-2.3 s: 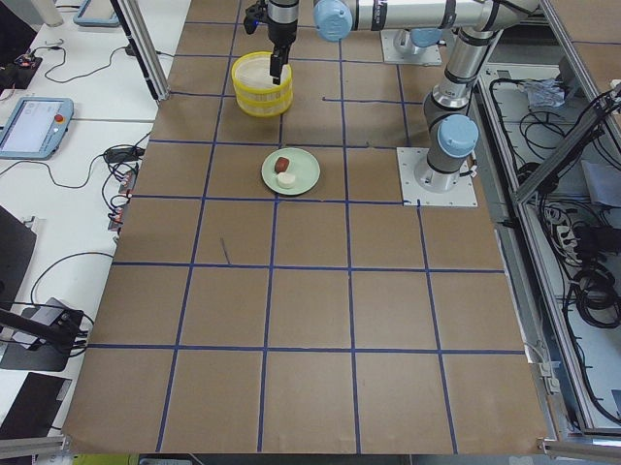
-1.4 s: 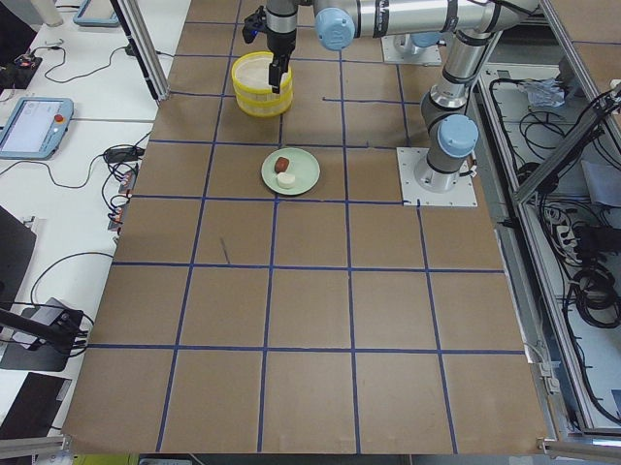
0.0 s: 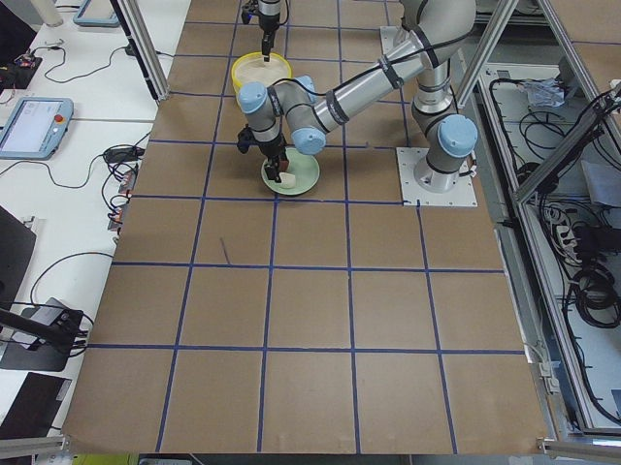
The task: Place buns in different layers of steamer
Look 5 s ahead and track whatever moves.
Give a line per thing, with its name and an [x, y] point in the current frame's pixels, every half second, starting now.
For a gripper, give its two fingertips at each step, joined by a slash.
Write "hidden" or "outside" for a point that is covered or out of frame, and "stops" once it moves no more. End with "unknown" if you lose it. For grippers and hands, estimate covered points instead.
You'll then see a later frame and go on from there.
white bun: [286, 179] [286, 179] [285, 177] [277, 149] [268, 120] [262, 104] [259, 95] [255, 88] hidden hidden hidden
yellow steamer layer: [262, 75] [264, 74] [265, 71] [264, 45] [263, 19] [264, 8] [266, 8] [267, 11] [265, 30] [264, 49] [263, 69]
left gripper: [277, 183]/[280, 171] [281, 182]/[283, 173] [284, 178]/[286, 172] [276, 149]/[277, 143] [268, 120]/[269, 114] [264, 101]/[265, 95] [262, 90]/[265, 83] [259, 83]/[262, 75] [257, 109]/[260, 100] [260, 139]/[263, 130] [263, 169]/[265, 159]

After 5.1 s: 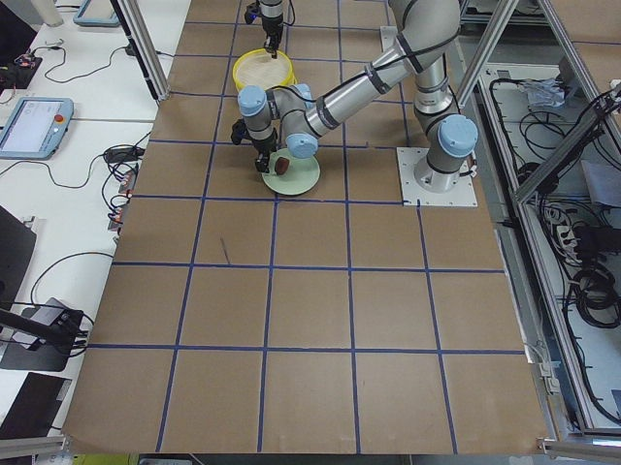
brown bun: [281, 165] [280, 164] [278, 160] [268, 136] [263, 116] [259, 96] [260, 85] [261, 74] [265, 68] [276, 71] [281, 73]
left gripper: [263, 172]/[266, 163] [268, 169]/[271, 161] [271, 164]/[274, 157] [261, 139]/[264, 132] [257, 119]/[260, 112] [252, 99]/[255, 92] [255, 88]/[257, 82] [257, 78]/[260, 71] [258, 70]/[261, 63] [259, 67]/[262, 60] [260, 75]/[262, 66]

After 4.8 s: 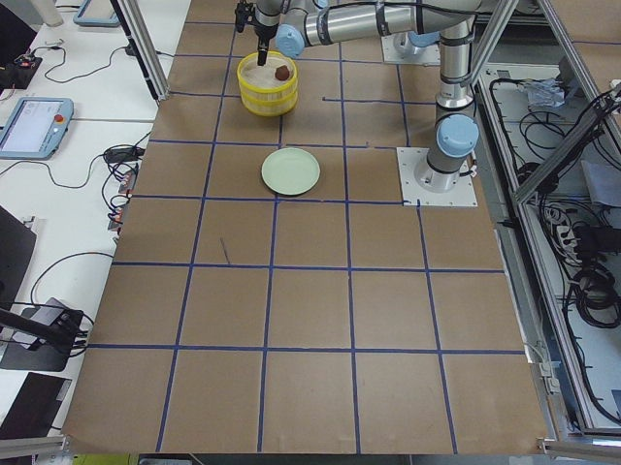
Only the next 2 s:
left gripper: [260, 66]/[263, 58] [260, 86]/[260, 78] [271, 97]/[269, 88] [283, 100]/[280, 91] [283, 100]/[280, 91]

